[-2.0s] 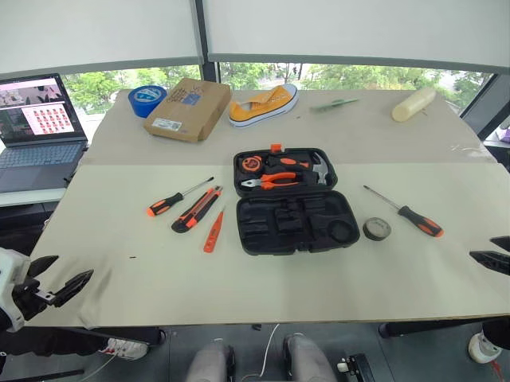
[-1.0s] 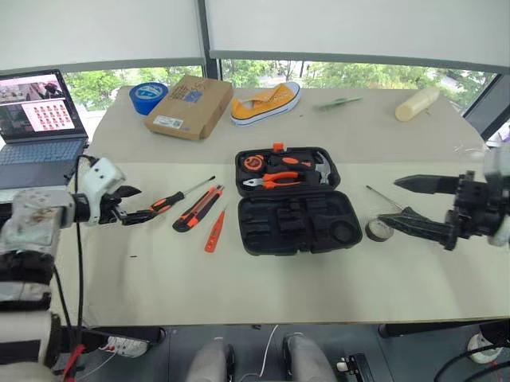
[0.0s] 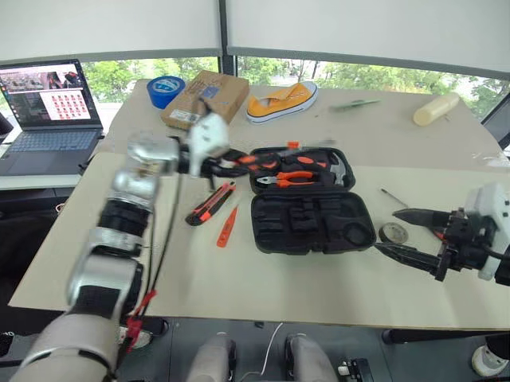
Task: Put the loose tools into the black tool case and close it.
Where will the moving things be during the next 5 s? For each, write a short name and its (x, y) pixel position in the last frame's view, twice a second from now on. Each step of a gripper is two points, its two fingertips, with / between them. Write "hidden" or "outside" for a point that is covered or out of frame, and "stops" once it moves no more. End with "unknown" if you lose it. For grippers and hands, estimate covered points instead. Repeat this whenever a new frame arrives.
small orange and black screwdriver: (271, 158) (280, 198) (280, 201) (281, 202) (282, 202) (283, 203) (284, 203) (286, 204) (280, 204) (275, 204) (273, 204)
large orange and black screwdriver: (429, 223) (424, 220) (425, 220) (425, 220) (425, 220) (424, 221) (424, 221) (426, 222) (421, 220) (416, 217) (410, 207)
orange voltage tester pen: (227, 227) (222, 228) (222, 228) (222, 228) (222, 228) (223, 228) (223, 228) (225, 228) (221, 229) (217, 231) (215, 231)
orange and black utility knife: (210, 204) (206, 205) (206, 205) (206, 205) hidden hidden hidden hidden (204, 207) (199, 208) (197, 208)
black electrical tape roll: (393, 234) (388, 231) (389, 231) (389, 231) (389, 231) (388, 232) (388, 232) (389, 233) (385, 230) (380, 229) (378, 227)
black plastic tool case: (308, 201) (303, 200) (304, 200) (304, 200) (304, 200) (304, 201) (304, 201) (306, 201) (300, 201) (295, 201) (293, 200)
left gripper: (250, 158)/(250, 169) (269, 194)/(269, 204) (267, 197)/(266, 208) (277, 192)/(275, 213) (285, 201)/(284, 205) (287, 203)/(286, 208) (287, 200)/(286, 205) (279, 199)/(277, 211) (230, 190)/(225, 228) (247, 213)/(241, 257) (245, 210)/(241, 253)
right gripper: (392, 213)/(374, 244) (402, 214)/(380, 240) (406, 213)/(382, 240) (406, 216)/(382, 240) (401, 216)/(378, 240) (401, 214)/(377, 238) (399, 213)/(375, 237) (414, 213)/(388, 236) (467, 221)/(436, 237) (445, 223)/(418, 236) (427, 216)/(415, 226)

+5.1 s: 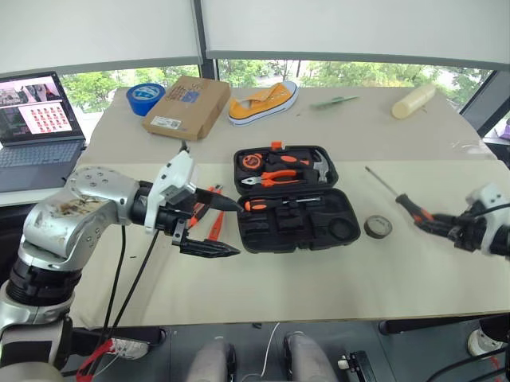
large orange and black screwdriver: (409, 205) (314, 198) (321, 207) (316, 207) (315, 208) (314, 208) (314, 208) (315, 208) (320, 209) stops
left gripper: (244, 209)/(241, 252) (235, 210)/(233, 250) (240, 205)/(237, 245) (240, 204)/(238, 245) (240, 203)/(238, 242) (239, 201)/(238, 240) (226, 202)/(229, 237) (172, 214)/(192, 240) (180, 204)/(207, 223) (198, 210)/(218, 226) (217, 216)/(229, 228)
right gripper: (424, 214)/(415, 224) (336, 193)/(335, 208) (339, 200)/(339, 212) (328, 192)/(330, 209) (316, 183)/(314, 200) (305, 203)/(305, 207) (303, 197)/(302, 205) (308, 172)/(304, 196) (320, 189)/(314, 226) (323, 191)/(313, 228) (326, 193)/(312, 230)

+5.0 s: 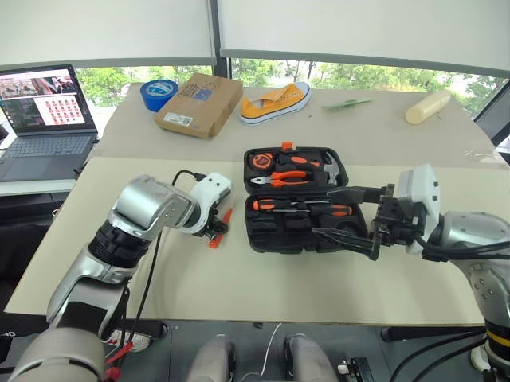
orange voltage tester pen: (221, 228) (228, 212) (242, 186) (279, 209) (284, 218) (281, 218) stops
left gripper: (217, 216)/(229, 228) (227, 207)/(234, 215) (240, 181)/(242, 191) (274, 205)/(274, 213) (278, 213)/(278, 222) (277, 208)/(276, 222) (277, 195)/(274, 211) (282, 206)/(281, 210) (279, 205)/(278, 209) (280, 194)/(280, 198) (279, 203)/(279, 206)
right gripper: (326, 193)/(312, 230) (338, 200)/(322, 235) (358, 211)/(340, 243) (365, 208)/(344, 239) (367, 208)/(344, 237) (368, 209)/(344, 238) (368, 209)/(345, 237) (369, 207)/(346, 234) (368, 209)/(345, 236) stops

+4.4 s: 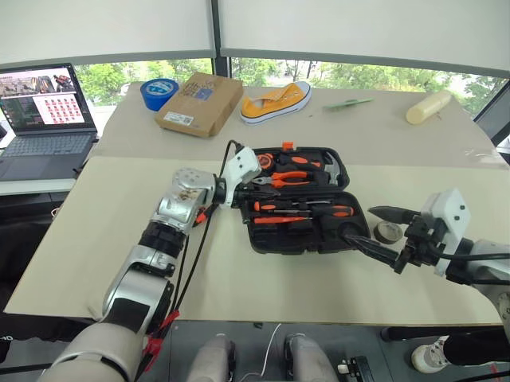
orange and black utility knife: (206, 205) (206, 206) (205, 206) (202, 207) (206, 206) (208, 205) (203, 202) (218, 197) (287, 233) (289, 234) (291, 236)
left gripper: (280, 193)/(280, 196) (280, 201)/(279, 205) (279, 210)/(278, 213) (270, 208)/(269, 213) (139, 220)/(163, 243) (178, 188)/(199, 212) (196, 197)/(211, 216) (209, 194)/(217, 207) (269, 225)/(268, 239) (273, 218)/(271, 233) (276, 212)/(275, 228)
right gripper: (367, 209)/(344, 236) (367, 210)/(344, 236) (367, 210)/(344, 236) (365, 209)/(342, 236) (346, 192)/(331, 227) (332, 196)/(320, 231) (333, 201)/(319, 233) (346, 210)/(330, 241) (359, 221)/(341, 251) (360, 217)/(340, 247) (361, 213)/(340, 243)

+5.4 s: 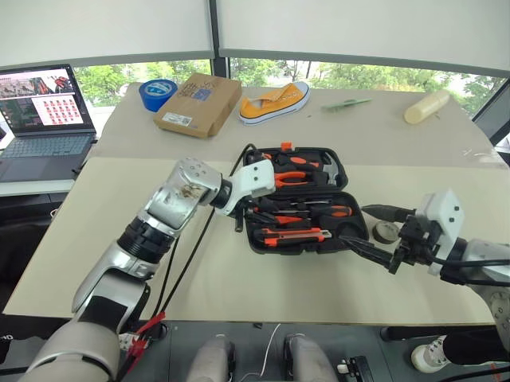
black electrical tape roll: (386, 232) (386, 232) (386, 232) (386, 232) (389, 234) (385, 231) (386, 231) (386, 224) (363, 228) (349, 232) (348, 236)
left gripper: (280, 208)/(278, 222) (281, 231)/(279, 235) (286, 233)/(285, 237) (296, 228)/(295, 232) (300, 229)/(299, 238) (265, 206)/(263, 243) (259, 203)/(258, 245) (260, 208)/(259, 252) (263, 211)/(259, 255) (255, 208)/(253, 244) (229, 199)/(237, 210)
right gripper: (361, 208)/(339, 236) (361, 206)/(339, 235) (362, 206)/(339, 234) (362, 208)/(340, 236) (372, 217)/(349, 244) (414, 226)/(391, 249) (389, 230)/(374, 245) (378, 226)/(368, 231) (354, 227)/(349, 236) (354, 218)/(345, 239) (383, 194)/(375, 199)

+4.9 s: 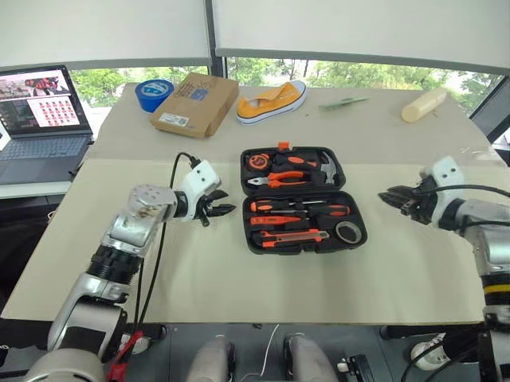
small orange and black screwdriver: (278, 205) (278, 215) (275, 228) (274, 234) (273, 234) (273, 235) (273, 228) (273, 215) hidden hidden hidden
large orange and black screwdriver: (318, 210) (320, 225) (320, 239) (318, 245) (318, 245) (317, 246) (316, 237) (315, 222) hidden hidden hidden
orange voltage tester pen: (276, 220) (273, 233) (270, 246) (268, 252) (268, 252) (267, 253) (268, 245) (269, 231) hidden hidden hidden
orange and black utility knife: (290, 237) (288, 252) (286, 267) (284, 274) (284, 275) (283, 276) (284, 266) (285, 250) hidden hidden hidden
black electrical tape roll: (348, 232) (349, 250) (349, 267) (348, 273) (348, 274) (348, 274) (346, 263) (345, 245) hidden hidden hidden
black plastic tool case: (299, 201) (300, 214) (299, 227) (298, 232) (297, 232) (297, 232) (298, 222) (300, 206) (304, 215) (307, 227) (305, 227)
left gripper: (228, 194)/(237, 207) (235, 218)/(237, 225) (231, 233)/(235, 243) (245, 210)/(247, 218) (250, 190)/(249, 197) (244, 189)/(243, 198) (240, 185)/(240, 194) (236, 179)/(237, 185) (203, 189)/(213, 202) (223, 193)/(229, 202) (249, 193)/(249, 197)
right gripper: (387, 189)/(378, 194) (368, 213)/(365, 217) (364, 231)/(360, 238) (365, 203)/(348, 211) (351, 186)/(339, 192) (343, 189)/(340, 194) (348, 186)/(345, 191) (356, 180)/(353, 185) (378, 238)/(373, 252) (359, 273)/(356, 283) (338, 264)/(337, 267)

